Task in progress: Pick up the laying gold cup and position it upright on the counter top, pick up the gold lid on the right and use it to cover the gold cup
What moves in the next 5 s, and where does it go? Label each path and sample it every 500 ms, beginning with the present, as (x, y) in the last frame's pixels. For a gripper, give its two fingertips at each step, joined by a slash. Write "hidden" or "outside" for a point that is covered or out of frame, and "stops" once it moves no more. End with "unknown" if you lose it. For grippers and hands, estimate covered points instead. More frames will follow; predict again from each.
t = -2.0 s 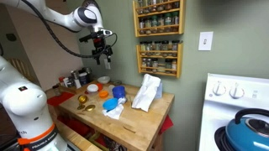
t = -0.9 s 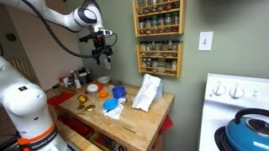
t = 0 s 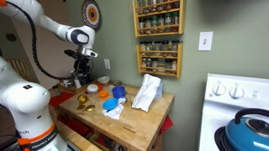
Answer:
gold cup: (83, 99) (83, 99) (83, 99) (83, 99) (83, 99) (83, 99) (83, 99) (84, 98) (90, 96) (94, 96) (94, 97)
gripper: (83, 79)/(77, 75) (82, 80)/(74, 75) (81, 88)/(73, 83) (84, 94)/(76, 89) (83, 98)/(75, 92) (83, 98)/(76, 92) (81, 98)/(78, 95) (81, 96)/(80, 96) (87, 94)/(87, 94) (92, 95)/(91, 95) (93, 97)/(91, 96)

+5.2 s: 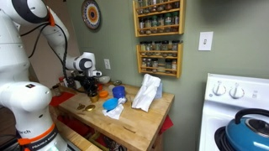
gripper: (93, 97)/(90, 96) (93, 95)/(86, 93) (92, 96)/(86, 92) (91, 103)/(86, 97) (93, 103)/(88, 98) (94, 102)/(89, 96) (94, 103)/(89, 97) (92, 105)/(86, 99) (92, 107)/(86, 102) (94, 108)/(88, 104) (95, 109)/(89, 105)

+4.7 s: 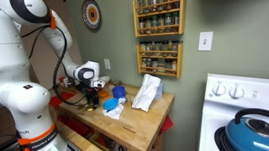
gold lid: (90, 108) (90, 108) (90, 108) (90, 108) (90, 108) (91, 108) (91, 108) (93, 108) (93, 105) (92, 102) (90, 99)
gripper: (95, 109)/(89, 104) (94, 109)/(89, 105) (94, 110)/(89, 106) (94, 109)/(90, 106) (94, 110)/(89, 106) (94, 111)/(89, 107) (94, 110)/(89, 107) (96, 110)/(91, 106) (96, 106)/(92, 103) (95, 104)/(91, 100) (93, 100)/(88, 97)

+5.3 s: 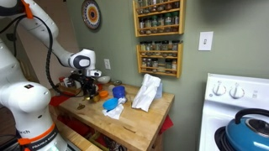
gold lid: (88, 98) (88, 94) (89, 93) (90, 94) (93, 94) stops
gripper: (91, 99)/(85, 96) (91, 95)/(85, 92) (93, 94)/(86, 92) (94, 95)/(87, 92) (95, 94)/(89, 93) (96, 95)/(90, 93) stops

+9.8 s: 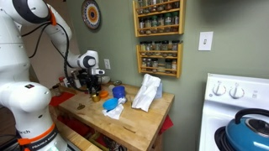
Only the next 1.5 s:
gripper: (97, 96)/(91, 94) (98, 95)/(91, 93) (98, 92)/(91, 90) (93, 83)/(85, 81)

